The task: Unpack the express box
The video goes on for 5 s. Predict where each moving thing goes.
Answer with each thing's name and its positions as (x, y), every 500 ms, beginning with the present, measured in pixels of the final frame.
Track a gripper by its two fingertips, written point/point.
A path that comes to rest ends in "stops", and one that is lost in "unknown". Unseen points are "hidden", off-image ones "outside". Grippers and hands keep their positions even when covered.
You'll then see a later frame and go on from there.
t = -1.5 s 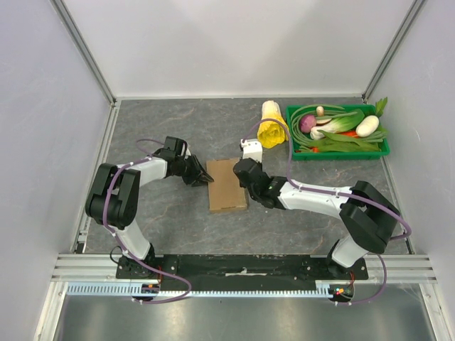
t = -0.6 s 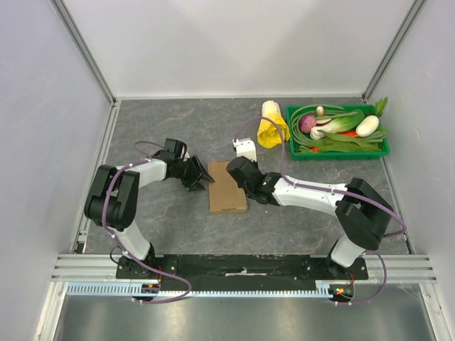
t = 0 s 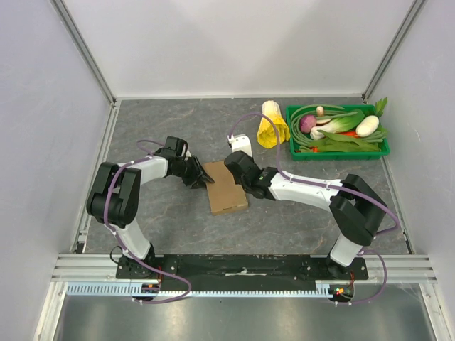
brown cardboard box: (225, 187) (226, 187) (227, 187) (227, 187) (227, 186) (227, 186) (227, 186) (227, 184) (223, 185) (216, 187) (209, 189)
robot's left gripper: (209, 186)/(213, 183) (210, 186)/(214, 183) (210, 186)/(214, 183) (210, 186)/(214, 182) (210, 186)/(214, 182) (210, 186)/(214, 182) (210, 186)/(214, 182) (204, 185)/(214, 175) (190, 189)/(202, 182) (181, 209)/(190, 204) (177, 210)/(182, 207)
robot's right gripper: (239, 171)/(240, 170) (242, 178)/(243, 178) (244, 182)/(245, 181) (246, 189)/(247, 189) (249, 195)/(250, 195) (250, 198)/(251, 197) (252, 198)/(252, 197) (253, 177)/(254, 177) (252, 187)/(253, 186) (228, 190)/(228, 190) (242, 154)/(243, 153)

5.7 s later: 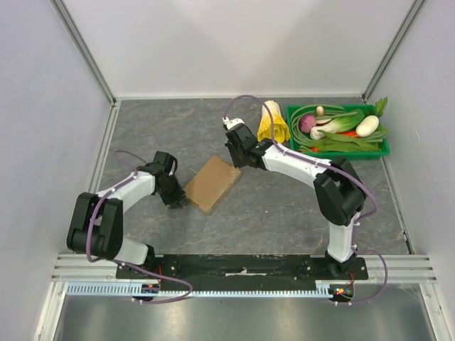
brown cardboard box: (213, 185) (225, 182) (229, 182) stops
robot's left gripper: (183, 206)/(187, 203) (196, 179)/(200, 176) (211, 162)/(216, 159) (194, 153)/(206, 147) (204, 179)/(213, 173) stops
robot's right gripper: (236, 161)/(237, 161) (251, 185)/(252, 185) (241, 197)/(242, 196) (233, 186)/(234, 185) (221, 180)/(222, 180) (218, 181)/(218, 180) (217, 181)/(218, 181) (216, 177)/(217, 177) (216, 179)/(217, 179) (218, 182)/(219, 181) (224, 187)/(225, 187)

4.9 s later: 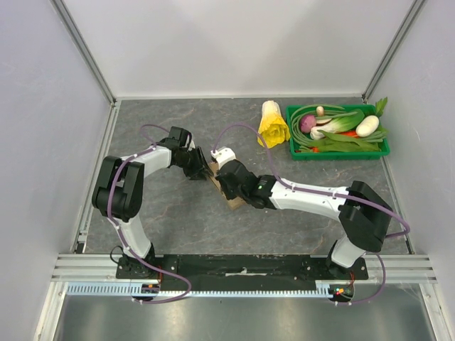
brown cardboard box: (232, 181) (232, 180) (232, 179) (232, 179) (232, 179) (232, 178) (232, 177) (232, 176) (236, 175) (240, 173) (242, 170)
robot's left gripper: (206, 178)/(212, 175) (206, 178)/(212, 174) (207, 177)/(212, 174) (208, 176)/(212, 174) (208, 176)/(212, 174) (208, 176)/(212, 174) (204, 174)/(213, 169) (204, 153)/(215, 148) (207, 168)/(217, 162) (209, 179)/(219, 174) (223, 142)/(235, 140)
robot's right gripper: (224, 187)/(225, 186) (224, 189)/(225, 189) (228, 193)/(229, 192) (230, 196)/(230, 196) (233, 200)/(234, 199) (235, 198)/(236, 198) (239, 183)/(240, 183) (230, 198)/(230, 197) (237, 199)/(238, 198) (260, 185)/(261, 185) (268, 180)/(269, 180)

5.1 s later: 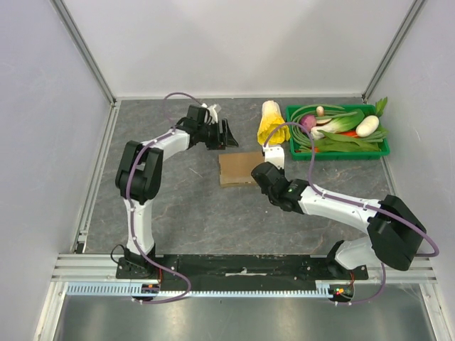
brown cardboard box: (242, 169) (246, 174) (245, 179) (244, 180) (240, 178) (238, 177) (237, 178) (236, 178) (232, 173) (227, 171) (219, 168)
yellow utility knife: hidden hidden hidden hidden (262, 176) (260, 176) (260, 178) (259, 179) (255, 172) (247, 167) (232, 161)
robot's left gripper: (226, 148)/(238, 145) (228, 171)/(236, 170) (223, 187)/(232, 184) (229, 177)/(232, 176) (225, 177)/(226, 176) (222, 178)/(223, 176) (222, 178)/(223, 177) (219, 178)/(220, 177) (216, 177)/(217, 176) (213, 177)/(214, 175) (210, 178)/(211, 177)
robot's right gripper: (268, 180)/(269, 179) (267, 179)/(268, 179) (268, 177)/(269, 177) (266, 179)/(267, 178) (262, 175)/(263, 175) (267, 161)/(268, 161) (263, 175)/(264, 175) (257, 175)/(258, 175) (253, 169)/(254, 169) (244, 162)/(245, 162) (229, 158)/(230, 158)

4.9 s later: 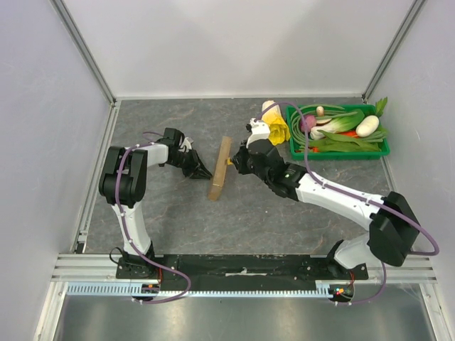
yellow utility knife: (234, 161) (227, 159) (228, 147) (226, 151) (222, 154) (220, 155) (219, 155) (229, 147) (226, 176) (227, 189) (236, 182)
robot's left gripper: (210, 177)/(211, 176) (206, 175)/(208, 173) (202, 169)/(204, 167) (203, 186)/(205, 184) (216, 195)/(218, 193) (218, 187)/(220, 186) (204, 178)/(207, 176) (185, 154)/(193, 151) (208, 135)/(217, 133) (218, 149)/(226, 148) (215, 153)/(222, 152)
robot's right gripper: (233, 159)/(234, 159) (226, 157)/(227, 156) (228, 143)/(229, 143) (240, 151)/(241, 151) (223, 153)/(224, 153) (220, 153)/(220, 153) (219, 154)/(219, 154) (229, 142)/(229, 142) (222, 174)/(223, 174) (226, 186)/(226, 186) (235, 179)/(236, 178)

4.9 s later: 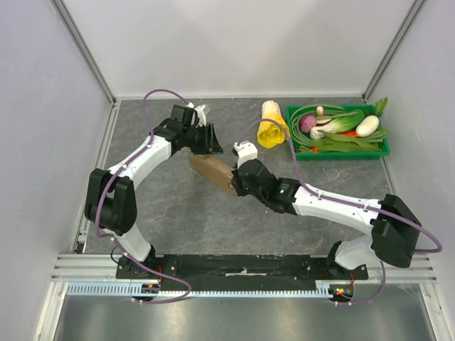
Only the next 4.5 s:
brown cardboard box: (215, 173) (216, 172) (218, 172) (219, 173) (222, 176) stops
yellow utility knife: (235, 183) (241, 175) (245, 169) (249, 168) (256, 160) (272, 150) (266, 160) (261, 159) (261, 159) (263, 155)
robot's left gripper: (215, 152)/(223, 152) (220, 158)/(231, 159) (223, 159)/(232, 162) (224, 164)/(234, 169) (229, 166)/(234, 170) (232, 167)/(235, 173) stops
robot's right gripper: (234, 180)/(235, 179) (243, 170)/(244, 170) (244, 165)/(245, 165) (245, 165)/(245, 165) (256, 156)/(257, 156) (271, 147)/(272, 147) (268, 161)/(269, 161) (261, 157)/(262, 157) (261, 157)/(262, 157) (264, 153)/(264, 153)

